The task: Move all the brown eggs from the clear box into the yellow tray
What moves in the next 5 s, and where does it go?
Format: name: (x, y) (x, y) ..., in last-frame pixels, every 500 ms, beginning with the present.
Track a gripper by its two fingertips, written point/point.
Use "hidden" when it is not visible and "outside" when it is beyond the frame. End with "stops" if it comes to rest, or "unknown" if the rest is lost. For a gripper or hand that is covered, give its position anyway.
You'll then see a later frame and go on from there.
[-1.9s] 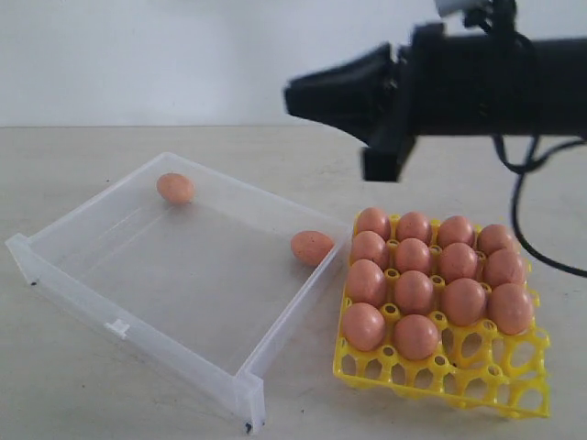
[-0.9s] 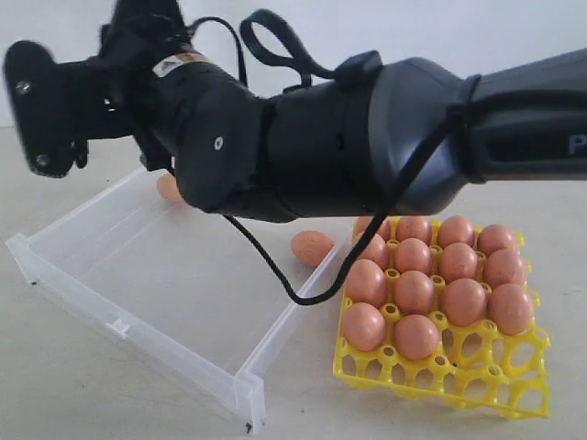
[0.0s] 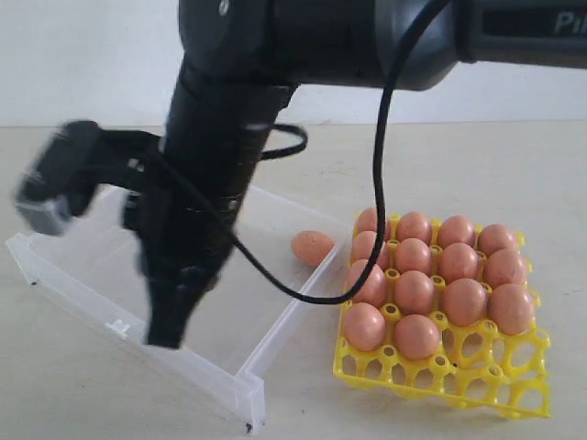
brown egg: (313, 247) (313, 247) (313, 247) (313, 247) (314, 247) (301, 264) (293, 275) hidden (75, 140) (448, 77) (489, 203)
robot's right gripper: (96, 316)/(96, 316) (295, 271)/(308, 236) (278, 277)/(296, 238) (288, 280)/(307, 225) (289, 277)/(312, 224) (283, 291)/(308, 247) (275, 300)/(297, 268) (160, 216)/(197, 191) outside/(51, 62) (551, 77)/outside (467, 154)/(484, 154)

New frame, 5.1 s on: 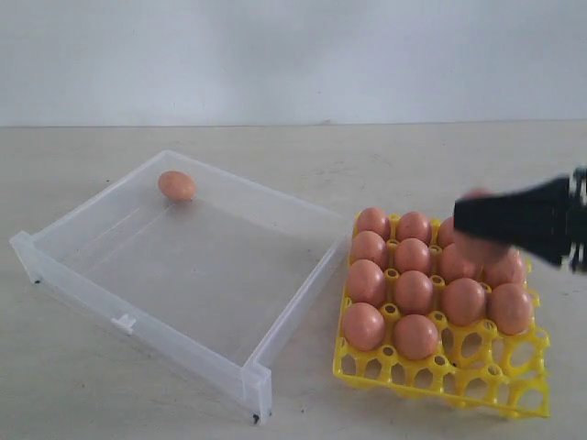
brown egg: (482, 226) (465, 351) (456, 324) (457, 326) (465, 339) (468, 345) (468, 345) (468, 345) (468, 345) hidden hidden
robot's right gripper: (459, 201)/(475, 199) (440, 344)/(470, 325) (433, 327)/(463, 305) (432, 328)/(463, 305) (422, 316)/(454, 289) (256, 122)/(256, 122) (157, 136)/(158, 135) (148, 103)/(148, 103) outside outside outside

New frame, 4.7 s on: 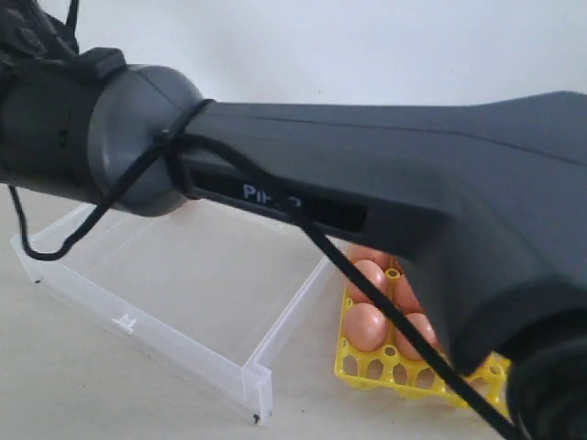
brown egg: hidden hidden hidden hidden hidden (161, 180) (147, 172) (181, 209) (139, 195) stops
clear plastic box: (188, 273) (188, 273) (187, 272) (186, 268) (185, 264) (185, 261) (177, 255) stops
robot's right gripper: outside (57, 98)/(58, 98) (107, 171)/(135, 139) (158, 213)/(183, 180) (145, 181)/(177, 155) (160, 194)/(189, 171) (122, 160)/(156, 141) (162, 219)/(194, 202) (148, 256)/(148, 256) (101, 186)/(129, 156) (121, 189)/(154, 164)

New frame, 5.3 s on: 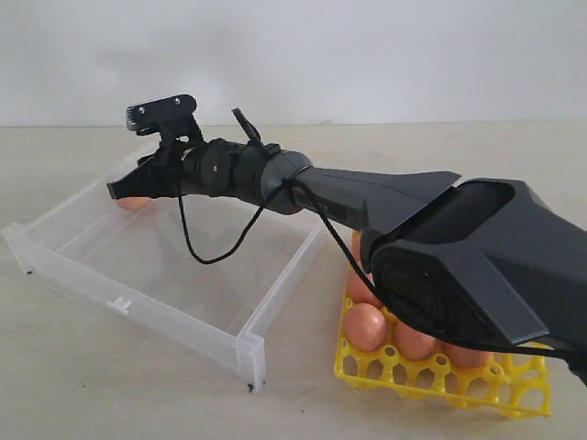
brown egg: (134, 195) (129, 194) (129, 194) (143, 197) (201, 206) (204, 203) stops
clear plastic box: (176, 255) (174, 255) (174, 255) (179, 258) (198, 271) (198, 271) (198, 271) (198, 270) stops
robot's right gripper: (140, 173)/(161, 166) (144, 245)/(147, 244) (164, 233)/(164, 233) (272, 283)/(272, 283) (265, 272)/(265, 272) (158, 177)/(200, 151) (143, 186)/(184, 166) (163, 211)/(195, 185) (184, 204)/(212, 176) (185, 203)/(216, 179) (196, 219)/(224, 199)

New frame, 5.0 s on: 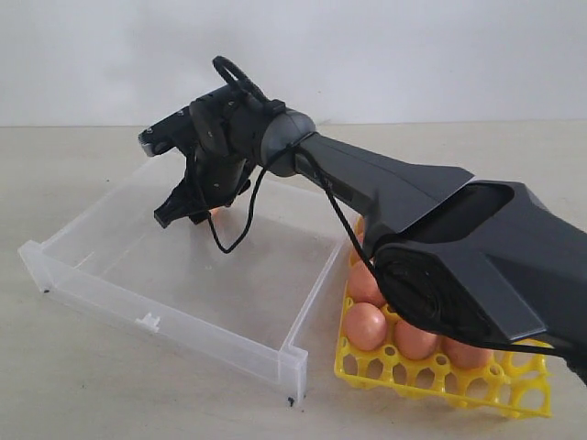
brown egg: (207, 201) hidden hidden hidden hidden hidden hidden (553, 302) (556, 326) (530, 354) (531, 343)
robot's right gripper: (196, 219)/(224, 199) (159, 238)/(194, 224) (87, 146)/(129, 128) outside outside outside (297, 162)/(347, 159) (520, 304)/(569, 312) (532, 339)/(585, 328) (500, 370)/(549, 345) (505, 355)/(556, 333)

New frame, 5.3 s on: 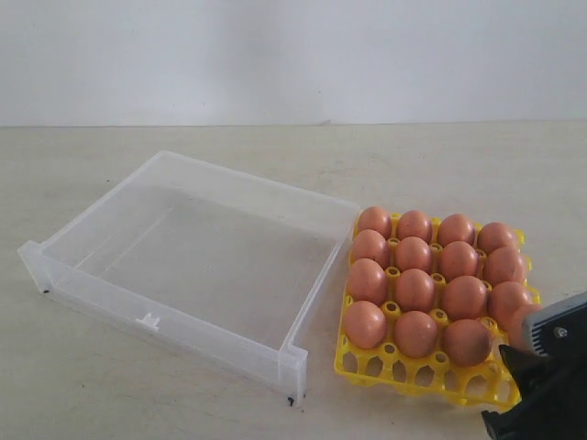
brown egg: (532, 336) (531, 341) (520, 331) (524, 341) (520, 346) stops
robot's right gripper: (505, 354)/(556, 333) (503, 363)/(554, 341) (493, 349)/(543, 326) (494, 331)/(565, 305) (508, 225)/outside (517, 11)/(517, 11) (344, 174)/(344, 174) (392, 119)/(392, 119) outside outside outside

